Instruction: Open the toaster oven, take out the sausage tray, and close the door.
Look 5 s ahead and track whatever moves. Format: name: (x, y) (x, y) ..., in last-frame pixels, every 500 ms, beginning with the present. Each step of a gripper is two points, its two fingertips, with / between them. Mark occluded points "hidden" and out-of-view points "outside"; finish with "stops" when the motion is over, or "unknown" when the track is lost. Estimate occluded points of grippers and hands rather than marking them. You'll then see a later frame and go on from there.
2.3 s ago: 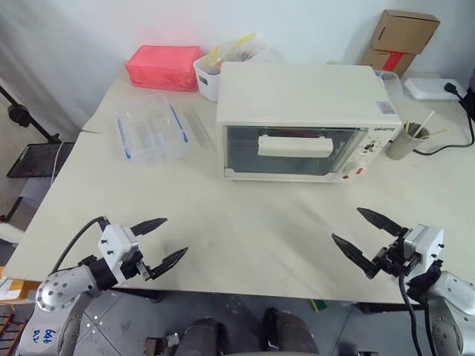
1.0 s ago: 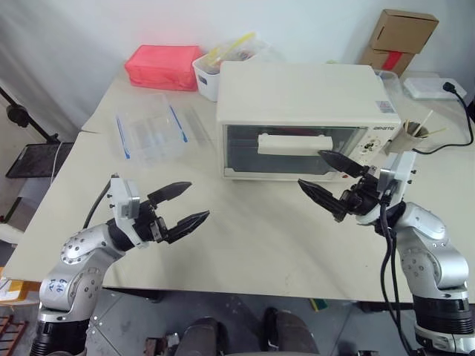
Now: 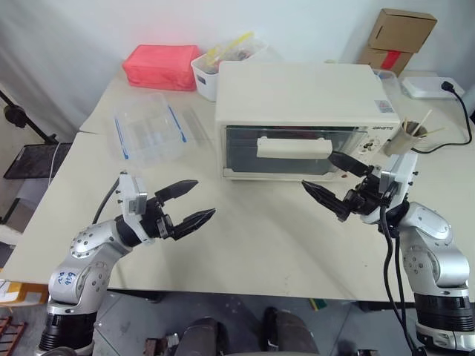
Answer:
glass oven door with white handle: (286, 151) (287, 164) (292, 175) (289, 197) (281, 208) (278, 208) (274, 208) (274, 202) stops
ridged metal baking tray: (284, 128) (283, 128) (287, 128) (286, 128) (284, 128) (279, 127) (275, 127) (277, 132) (282, 143) (290, 166) (286, 172)
red sausage: (294, 132) (293, 131) (297, 132) (296, 132) (293, 131) (289, 131) (284, 131) (289, 139) (296, 155) (308, 182) (305, 187)
white toaster oven: (302, 119) (301, 119) (307, 120) (304, 120) (302, 119) (298, 119) (292, 118) (297, 115) (301, 113) stops
left gripper: (198, 182)/(216, 209) (198, 155)/(209, 169) (229, 155)/(232, 159) (246, 179)/(247, 182) (236, 200)/(239, 207) (196, 176)/(220, 202) (199, 172)/(223, 198) (217, 151)/(238, 175) (231, 133)/(250, 156) (220, 156)/(226, 166) (227, 173)/(221, 182)
right gripper: (326, 154)/(301, 181) (322, 177)/(298, 209) (324, 189)/(297, 223) (364, 232)/(337, 260) (355, 174)/(323, 205) (286, 132)/(260, 139) (265, 135)/(263, 138) (265, 140)/(263, 142) (264, 154)/(263, 157) (270, 182)/(270, 185) (267, 189)/(267, 193)

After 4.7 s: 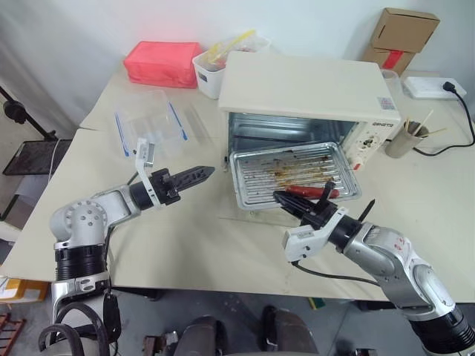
glass oven door with white handle: (278, 199) (275, 200) (276, 200) (275, 200) (272, 200) (275, 185) (282, 156) (288, 145) (296, 146) (293, 146) (285, 145)
ridged metal baking tray: (294, 175) (282, 171) (277, 174) (258, 182) (197, 208) (163, 217) (151, 217) (196, 219) (260, 220) (265, 224) (261, 227)
red sausage: (312, 192) (301, 185) (297, 187) (265, 184) (210, 214) (178, 227) (169, 220) (207, 227) (258, 233) (265, 237) (263, 239)
left gripper: (215, 168)/(212, 171) (234, 176)/(226, 186) (238, 181)/(235, 187) (225, 190)/(223, 193) (170, 218)/(168, 223) (141, 233)/(141, 238) (135, 235)/(136, 239) (173, 231)/(171, 237) (228, 220)/(225, 224) (212, 222)/(213, 233) (185, 225)/(190, 244)
right gripper: (274, 192)/(273, 196) (263, 188)/(264, 196) (256, 187)/(260, 209) (272, 195)/(267, 221) (317, 211)/(313, 220) (328, 204)/(327, 206) (327, 167)/(326, 170) (337, 187)/(328, 205) (352, 237)/(338, 281) (356, 237)/(341, 280) (359, 235)/(343, 276)

